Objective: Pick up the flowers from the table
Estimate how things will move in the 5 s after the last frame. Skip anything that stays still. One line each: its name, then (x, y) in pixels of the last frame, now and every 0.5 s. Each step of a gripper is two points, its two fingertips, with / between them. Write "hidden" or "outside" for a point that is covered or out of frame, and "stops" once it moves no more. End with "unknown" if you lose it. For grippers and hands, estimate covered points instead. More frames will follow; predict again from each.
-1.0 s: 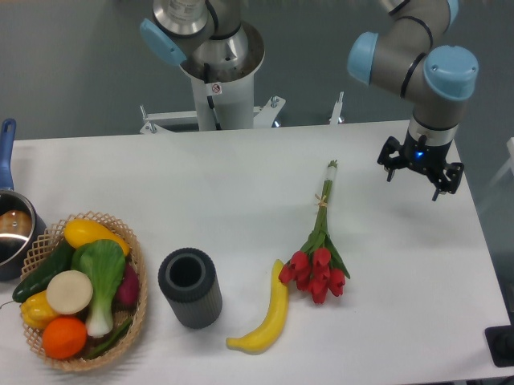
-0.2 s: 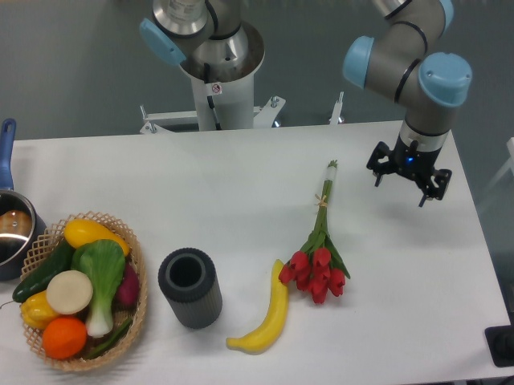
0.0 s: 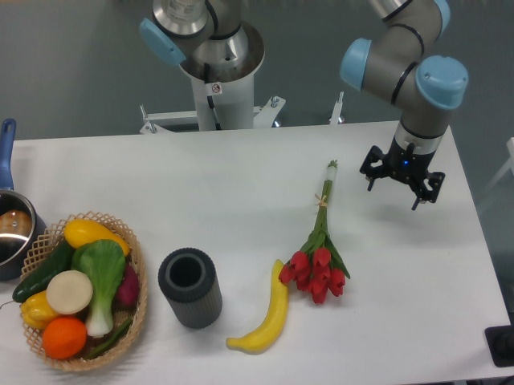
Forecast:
bouquet of red tulips: (320, 242) (320, 242) (320, 242) (320, 242) (320, 242) (320, 242) (319, 242) (317, 240) (324, 227) (331, 214) (334, 191)
gripper: (411, 207)/(370, 189) (399, 213)/(358, 197) (372, 225)/(332, 210) (343, 230)/(306, 213) (339, 237)/(304, 220) (332, 240)/(302, 225) (328, 238)/(304, 226) (323, 235)/(309, 227) (318, 230)/(309, 225) (334, 216)/(323, 212) (333, 193)/(319, 189)

